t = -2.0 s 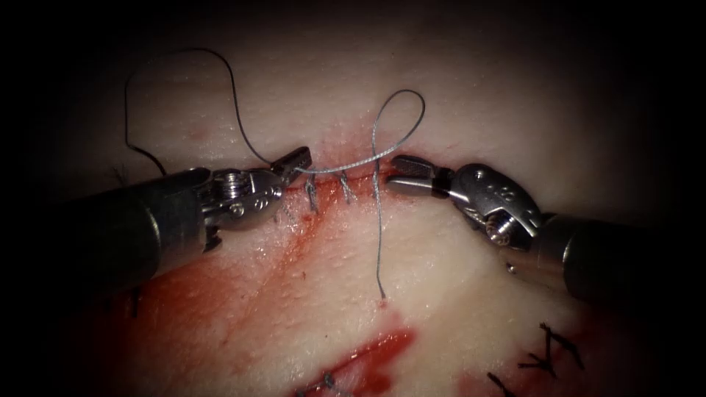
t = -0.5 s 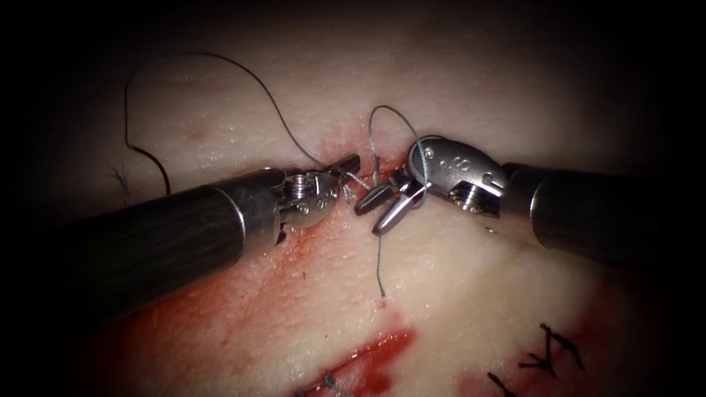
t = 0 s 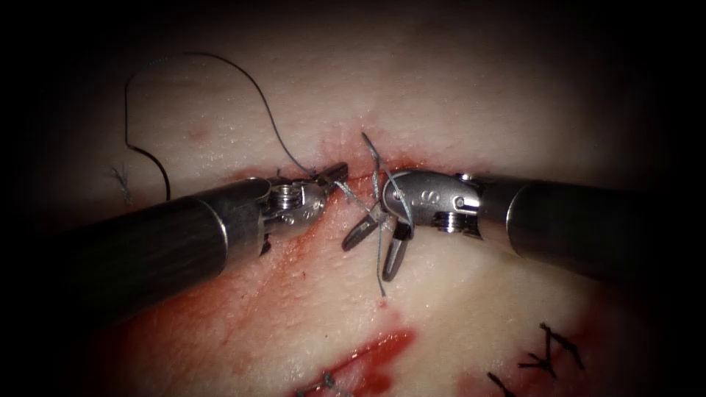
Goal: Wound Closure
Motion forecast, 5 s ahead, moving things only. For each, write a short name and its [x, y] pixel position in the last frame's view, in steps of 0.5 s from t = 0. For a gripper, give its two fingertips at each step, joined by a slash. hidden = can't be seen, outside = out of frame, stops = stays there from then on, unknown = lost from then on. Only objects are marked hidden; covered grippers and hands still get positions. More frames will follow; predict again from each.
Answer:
grey suture thread: [287, 149] [279, 154] [271, 160] [263, 176] [264, 208] [276, 239] [290, 261] [296, 273] [296, 273] [297, 266] [305, 231]
curved suture needle: [150, 200] [150, 200] [150, 200] [148, 200] [146, 213] [143, 229] [139, 242] [130, 249] stops
short grey suture end: [381, 266] [369, 266] [357, 267] [364, 229] [373, 185] [376, 156] [374, 137] [368, 127] [369, 118] [388, 113] [390, 110]
left gripper: [344, 163]/[347, 174] [338, 183]/[341, 194] [332, 203]/[334, 213] [330, 246]/[333, 257] [317, 313]/[321, 322] outside outside outside outside outside outside
right gripper: [387, 279]/[344, 247] [372, 279]/[347, 260] [356, 279]/[350, 272] [363, 242]/[358, 236] [373, 199]/[367, 194] [377, 167]/[371, 161] [377, 143]/[372, 137] [372, 131]/[365, 124] [370, 126]/[361, 112] [380, 140]/[360, 99] [375, 155]/[363, 110]

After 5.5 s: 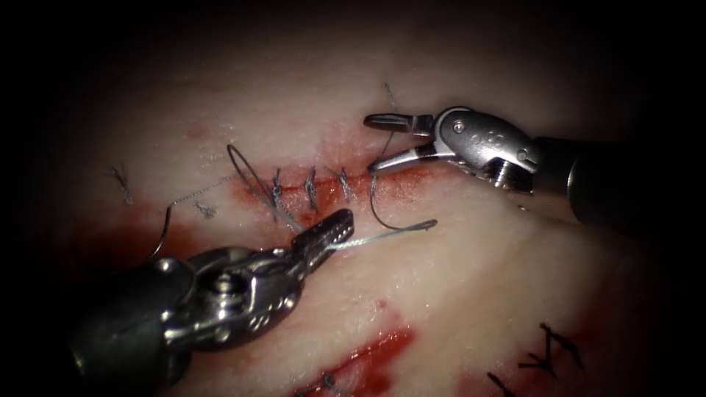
grey suture thread: [312, 196] [322, 149] [311, 149] [311, 153] [311, 158] [308, 155] [303, 149] [303, 148] [295, 148] [282, 129] [285, 116]
short grey suture end: [392, 107] [392, 107] [392, 107] [392, 107] [392, 107] [392, 107] [392, 107] [395, 105] [396, 120] [391, 161] [389, 205]
left gripper: [346, 211]/[352, 226] [342, 89]/[350, 105] [323, 76]/[329, 89] [340, 104]/[345, 116] [357, 131]/[362, 143] [365, 141]/[369, 152] [367, 139]/[371, 150] [360, 135]/[364, 146] [329, 108]/[334, 119] [308, 37]/[312, 48] outside
right gripper: [370, 170]/[365, 120] [344, 183]/[344, 173] [346, 184]/[346, 173] [346, 158]/[355, 140] [345, 131]/[364, 107] [354, 108]/[384, 82] [364, 93]/[405, 68] [372, 87]/[393, 74] [374, 102]/[381, 95] [372, 152]/[378, 143] [364, 205]/[369, 196]

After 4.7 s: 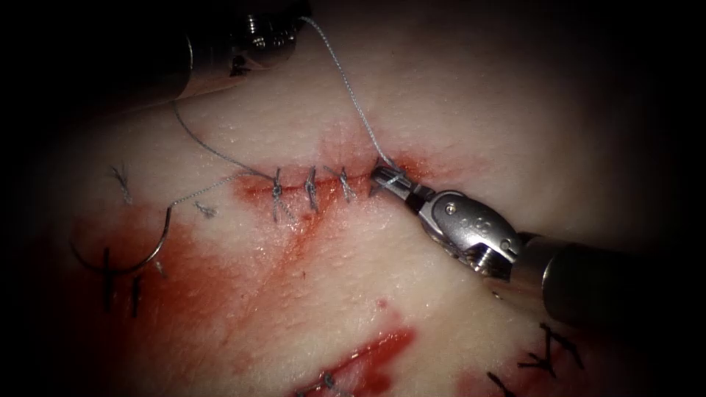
grey suture thread: [278, 116] [289, 116] [293, 116] [291, 112] [294, 115] [299, 120] [299, 121] [298, 121] [296, 118] [294, 115] [306, 120]
short grey suture end: [388, 181] [389, 221] [395, 234] [402, 239] [407, 240] [403, 241] stops
right gripper: [372, 176]/[377, 168] [359, 224]/[364, 215] [365, 239]/[371, 230] [375, 244]/[381, 235] [379, 249]/[393, 225] [368, 226]/[395, 182] [358, 182]/[385, 142] [344, 194]/[367, 152] [335, 185]/[358, 142] [326, 175]/[348, 132] [335, 166]/[357, 122]

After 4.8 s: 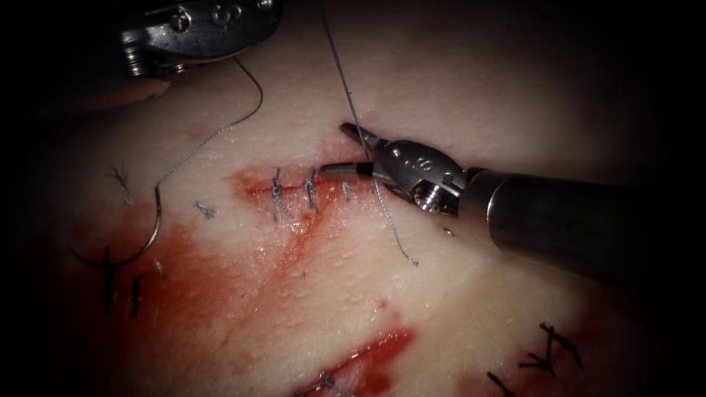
grey suture thread: [292, 112] [327, 132] [361, 152] [306, 213] [249, 245] [237, 246] [213, 250] [224, 252] [267, 263] [293, 270] [293, 270]
curved suture needle: [127, 239] [127, 240] [127, 240] [127, 242] [128, 244] [130, 247] [132, 254] stops
left gripper: outside outside [304, 54]/[320, 71] [340, 233]/[348, 245] [303, 361]/[308, 368] [203, 326]/[208, 332] [93, 246]/[129, 301] [42, 157]/[138, 290] [160, 155]/[228, 253] [303, 169]/[336, 243] [386, 204]/[393, 268]
right gripper: [321, 170]/[342, 126] [356, 160]/[378, 117] [391, 150]/[415, 108] [466, 130]/[490, 90] [494, 128]/[518, 87] [479, 138]/[503, 96] [472, 144]/[496, 101] [464, 150]/[489, 107] [454, 158]/[478, 113] [450, 164]/[474, 118] [451, 166]/[476, 121]

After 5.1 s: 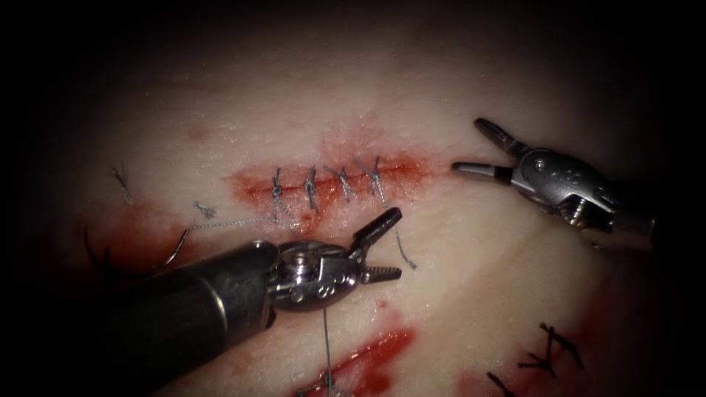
short grey suture end: [402, 243] [402, 243] [391, 240] [381, 238] [376, 237] [380, 238] [383, 238] [357, 248] [288, 273] [227, 318] [221, 318]
left gripper: [398, 211]/[400, 272] [420, 228]/[417, 278] [410, 229]/[409, 263] [400, 229]/[401, 249] [395, 230]/[397, 241] [399, 233]/[401, 244] [403, 236]/[405, 247] [379, 251]/[381, 262] [314, 284]/[317, 297] [248, 332]/[253, 344] [182, 341]/[203, 387]
right gripper: [451, 167]/[477, 121] [450, 168]/[474, 122] [431, 187]/[445, 139] [412, 206]/[415, 156] [390, 214]/[387, 169] [364, 207]/[363, 176] [338, 200]/[338, 182] [343, 196]/[346, 176] [394, 198]/[403, 149] [426, 192]/[441, 136] [421, 198]/[436, 141]

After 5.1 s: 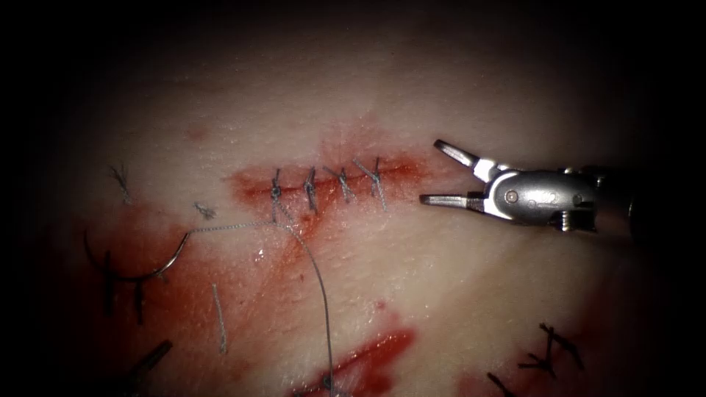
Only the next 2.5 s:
left gripper: [169, 343]/[193, 396] [206, 258]/[225, 323] [206, 193]/[222, 258] [213, 182]/[228, 245] [225, 182]/[238, 245] [234, 183]/[246, 245]
right gripper: [420, 200]/[435, 142] [421, 210]/[432, 152] [432, 223]/[437, 165] [432, 231]/[435, 173] [428, 238]/[431, 179] [425, 244]/[428, 184]

